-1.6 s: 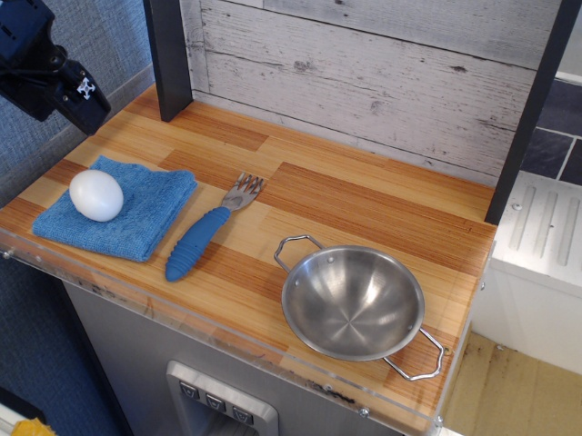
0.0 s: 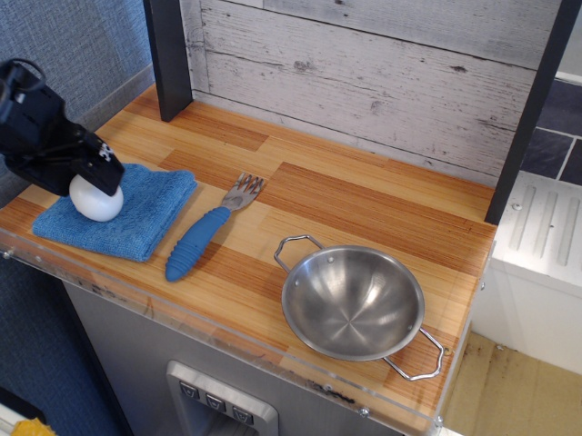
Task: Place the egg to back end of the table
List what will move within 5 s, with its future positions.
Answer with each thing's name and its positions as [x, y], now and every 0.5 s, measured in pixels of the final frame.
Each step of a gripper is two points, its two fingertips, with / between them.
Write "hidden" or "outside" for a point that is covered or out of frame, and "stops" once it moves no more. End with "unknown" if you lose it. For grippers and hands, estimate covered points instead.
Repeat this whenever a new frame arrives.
white egg: [96, 195] [104, 198] [103, 179] [112, 131] [202, 102] [290, 100] [331, 125] [316, 137] [316, 156] [323, 155] [330, 155]
black robot gripper: [116, 188]/[83, 193] [119, 193]/[92, 197] [115, 176]/[92, 179] [125, 128]/[103, 129] [212, 104]/[195, 98] [298, 106]/[284, 91] [336, 134]/[327, 113] [319, 148]/[314, 126] [318, 165]/[314, 144] [316, 165]/[313, 139] [314, 164]/[312, 134]

